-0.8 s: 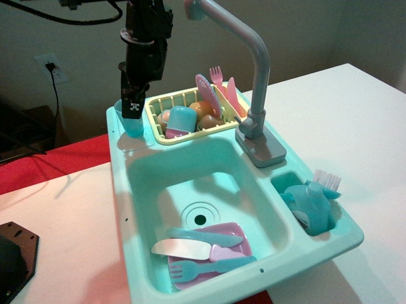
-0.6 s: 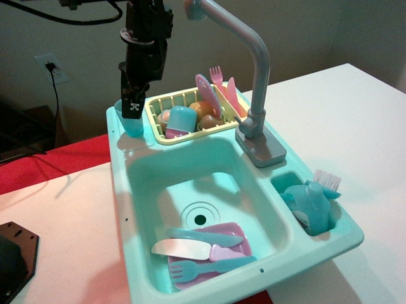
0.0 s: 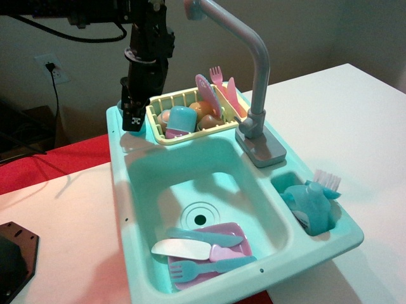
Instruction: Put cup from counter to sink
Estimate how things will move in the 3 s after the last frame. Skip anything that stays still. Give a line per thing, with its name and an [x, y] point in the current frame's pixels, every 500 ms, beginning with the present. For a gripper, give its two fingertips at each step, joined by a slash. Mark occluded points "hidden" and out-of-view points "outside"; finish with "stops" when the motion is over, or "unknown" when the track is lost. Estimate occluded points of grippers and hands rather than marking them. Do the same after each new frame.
translucent blue cup: [132, 116] [127, 114] [126, 113] [155, 94] [183, 119] [193, 164] [199, 191]
black robot gripper: [131, 131]/[140, 113] [128, 131]/[136, 115] [126, 127]/[131, 117] [156, 110]/[160, 100] [188, 139]/[192, 129] [201, 191]/[203, 178] [208, 222]/[211, 207]

